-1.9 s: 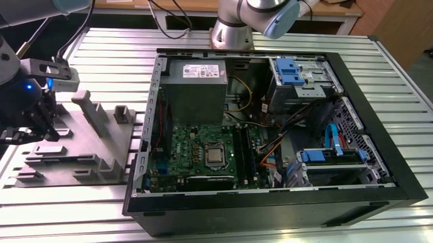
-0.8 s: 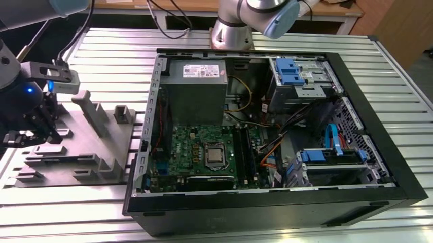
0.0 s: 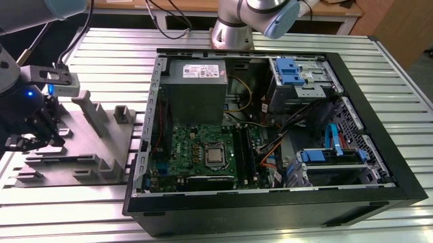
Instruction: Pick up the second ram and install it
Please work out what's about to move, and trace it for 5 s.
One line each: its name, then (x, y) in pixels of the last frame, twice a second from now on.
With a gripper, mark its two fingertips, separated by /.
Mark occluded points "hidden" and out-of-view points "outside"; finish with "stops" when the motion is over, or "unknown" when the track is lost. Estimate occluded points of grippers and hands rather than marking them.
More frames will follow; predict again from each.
gripper: (64, 150)/(64, 151) (63, 153)/(63, 153) (63, 154)/(63, 155) (64, 157)/(64, 157) (63, 158)/(63, 158) (63, 159)/(63, 159) (61, 160)/(61, 160) (61, 161)/(61, 161) (61, 161)/(61, 161) (62, 158)/(59, 164) (63, 157)/(59, 165)

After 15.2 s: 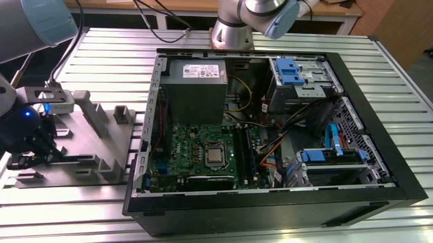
dark RAM stick: (60, 160) (60, 160) (59, 159) (58, 157) (56, 155) (54, 153) (52, 151) (50, 149) (48, 146) (46, 143) (43, 140)
gripper: (62, 164)/(62, 164) (62, 164)/(62, 164) (62, 164)/(62, 164) (61, 163)/(61, 163) (58, 160)/(58, 161) (55, 158)/(55, 158) (53, 156)/(53, 156) (52, 154)/(52, 155) (51, 152)/(50, 152) (47, 148)/(47, 149) (43, 145)/(43, 145)

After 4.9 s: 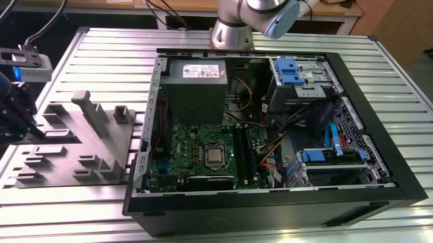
dark RAM stick: (43, 140) (40, 136) (37, 132) (33, 129) (30, 125) (27, 120) (23, 116) (19, 110) (14, 104) (9, 97) (9, 95)
gripper: (44, 145)/(44, 146) (40, 142)/(39, 142) (36, 138)/(36, 138) (33, 134)/(32, 135) (30, 130)/(29, 131) (26, 127)/(26, 127) (23, 122)/(22, 123) (17, 117)/(17, 118) (10, 110)/(9, 111) (4, 104)/(3, 105) outside

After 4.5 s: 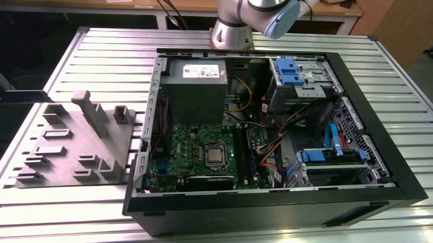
dark RAM stick: (9, 97) (9, 95) (9, 94) (8, 92) (10, 91) (20, 91) (30, 91) (39, 92) (52, 92) (64, 92) (77, 92)
gripper: (4, 104)/(3, 105) outside outside outside (4, 98)/(4, 98) (12, 98)/(12, 99) (23, 98)/(23, 99) (36, 98)/(35, 99) (49, 98)/(49, 99) (64, 98)/(63, 99) (76, 98)/(76, 99)

